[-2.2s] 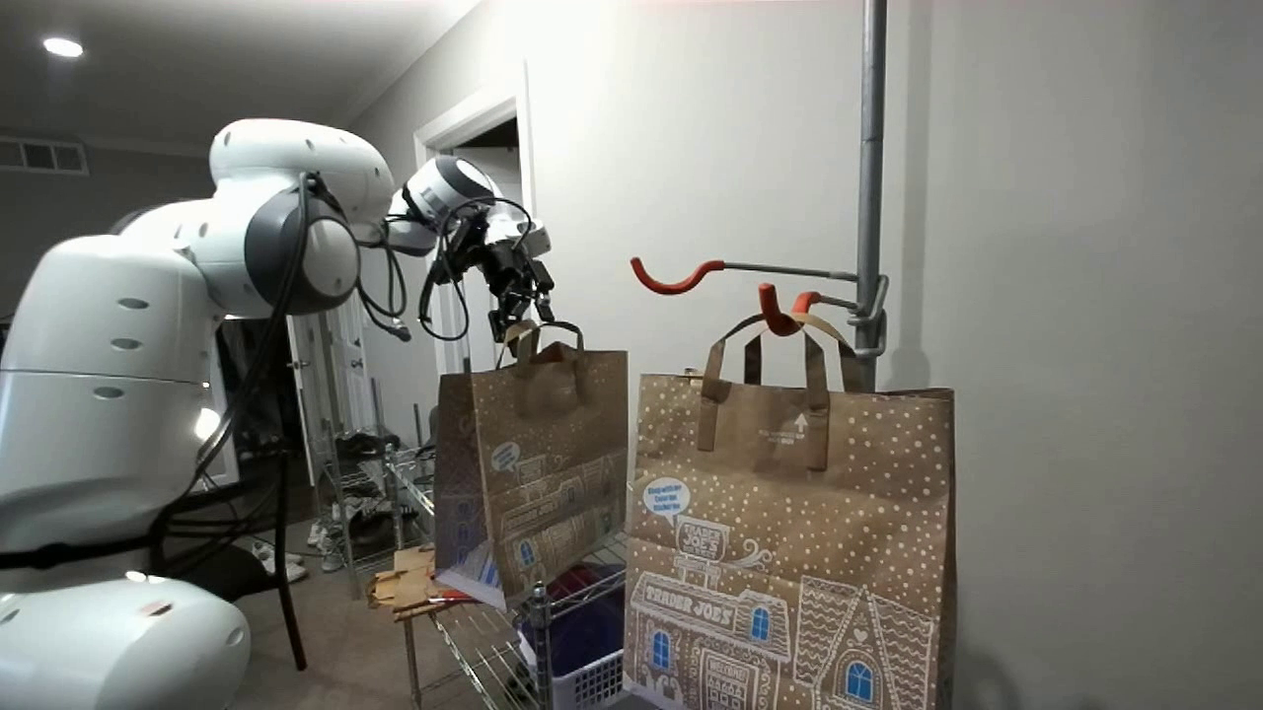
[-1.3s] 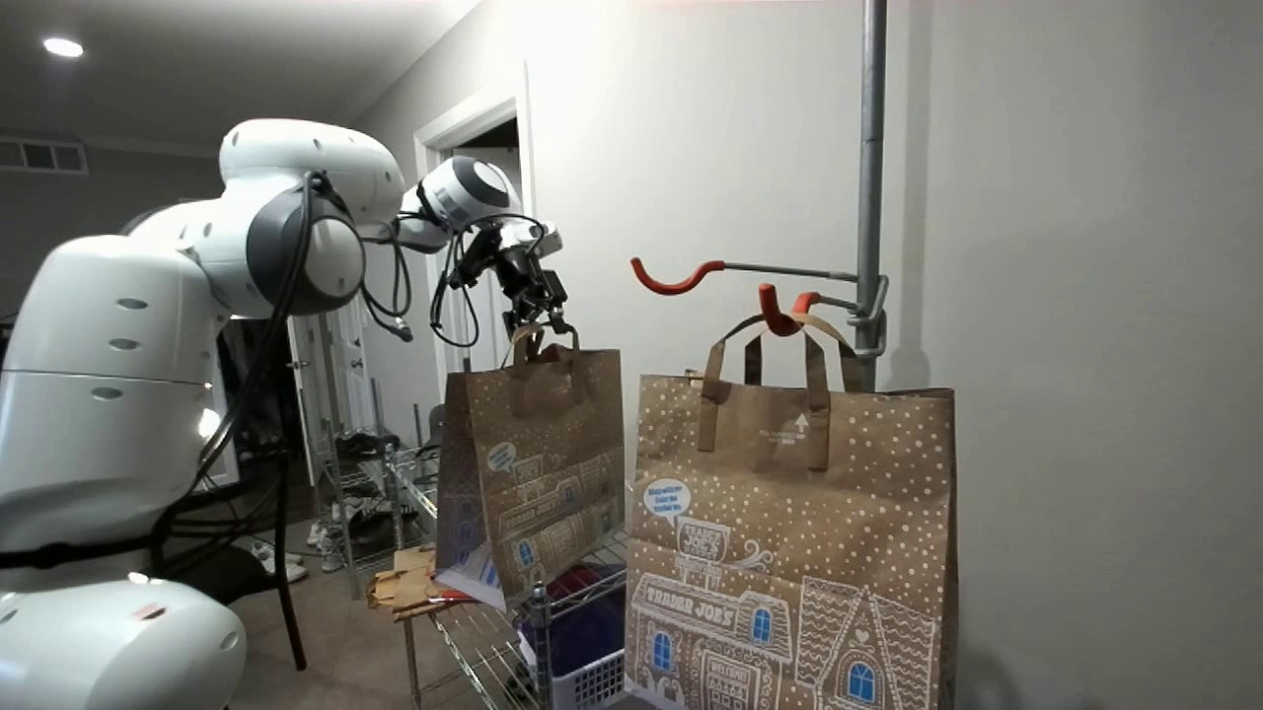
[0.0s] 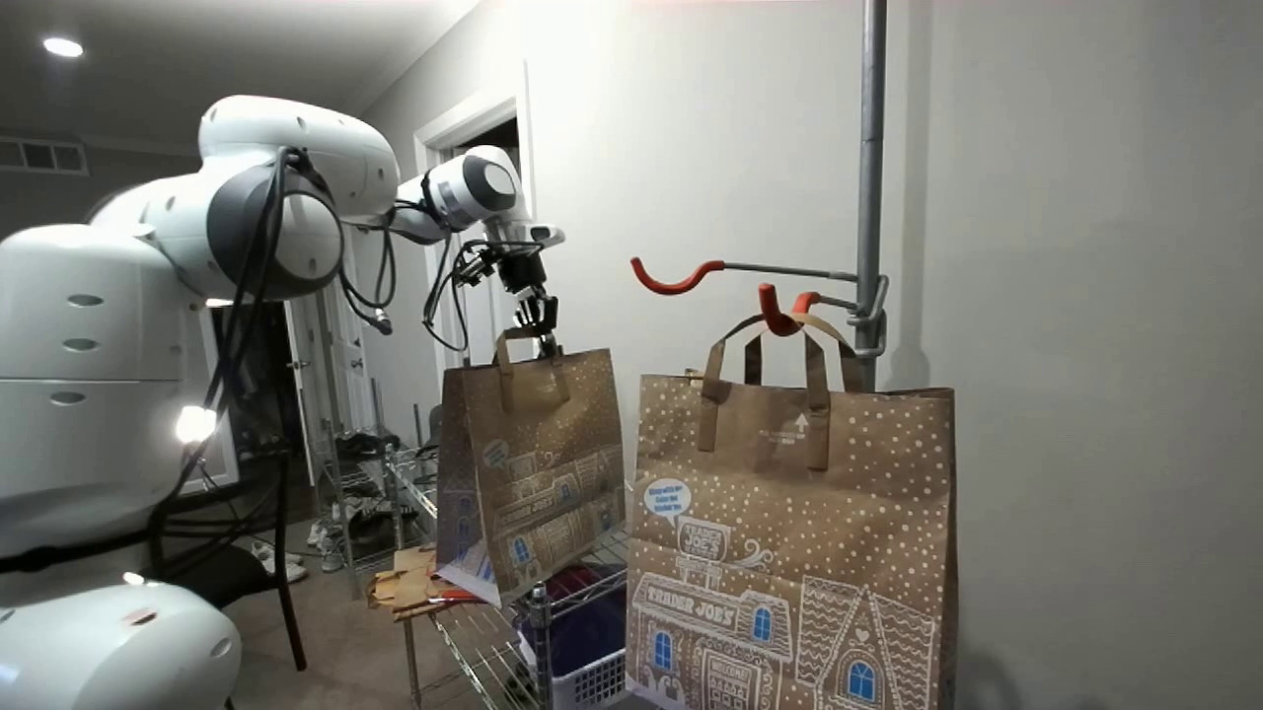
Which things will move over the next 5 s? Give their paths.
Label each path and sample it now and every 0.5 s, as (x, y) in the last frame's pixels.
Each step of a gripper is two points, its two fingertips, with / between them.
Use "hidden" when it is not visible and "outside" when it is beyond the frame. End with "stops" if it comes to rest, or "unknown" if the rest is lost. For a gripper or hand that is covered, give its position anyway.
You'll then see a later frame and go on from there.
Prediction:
brown paper shopping bag: (529, 465) (529, 446) (525, 422) (525, 424) (525, 426) (529, 425) (547, 410) (565, 395) (584, 381) (600, 373) (613, 375)
gripper: (550, 356)/(550, 356) (541, 337)/(540, 337) (531, 313)/(531, 313) (505, 298)/(505, 298) (525, 297)/(524, 297) (543, 285)/(542, 285) (563, 274)/(562, 274) (585, 256)/(584, 257) (603, 249)/(602, 249) (620, 242)/(619, 242) (642, 259)/(640, 259)

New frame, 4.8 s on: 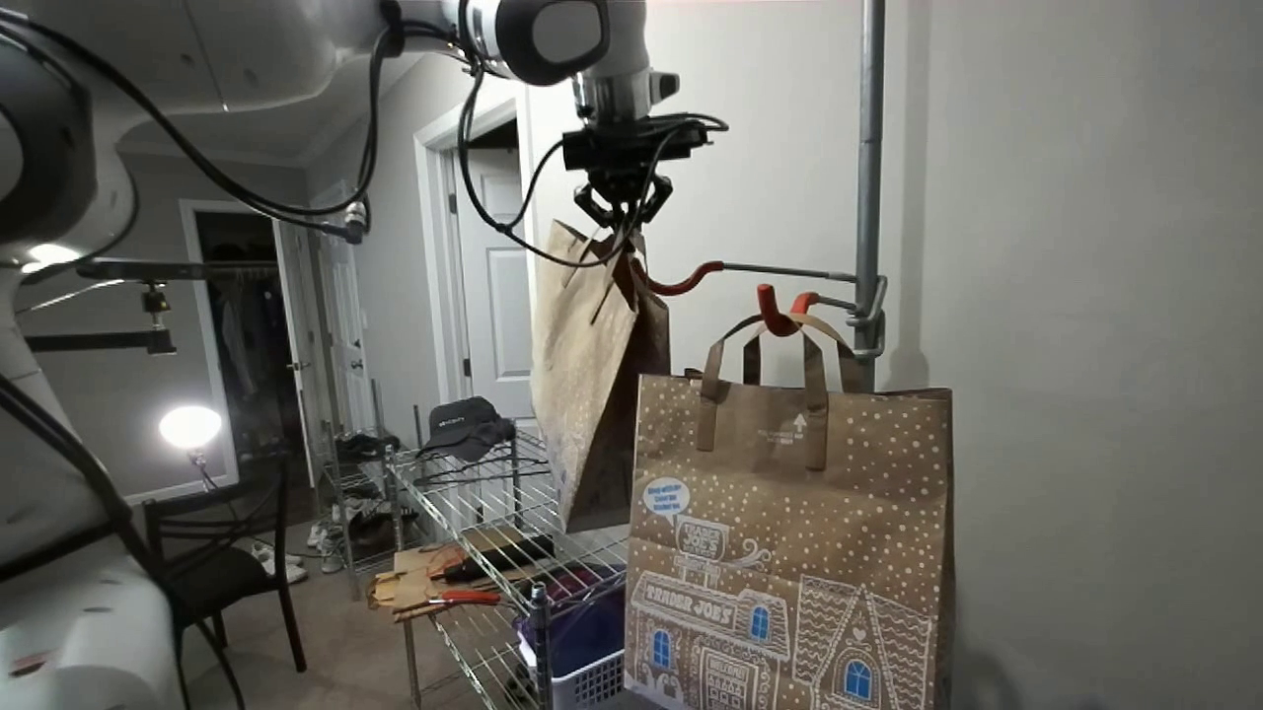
brown paper shopping bag: (604, 375) (626, 377) (634, 395) (642, 414) (647, 432) (644, 446) (641, 460) (642, 468) stops
brown paper shopping bag: (791, 540) (791, 540) (797, 540) (803, 540) (809, 540) (818, 539) (826, 539) (822, 538) stops
gripper: (630, 251)/(629, 251) (646, 258)/(645, 258) (647, 262)/(646, 262) (665, 281)/(663, 281) (671, 287)/(652, 285) (678, 283)/(630, 280) (679, 284)/(620, 282) (665, 271)/(601, 276) (646, 247)/(582, 256) (596, 256)/(536, 269) (564, 313)/(512, 324)

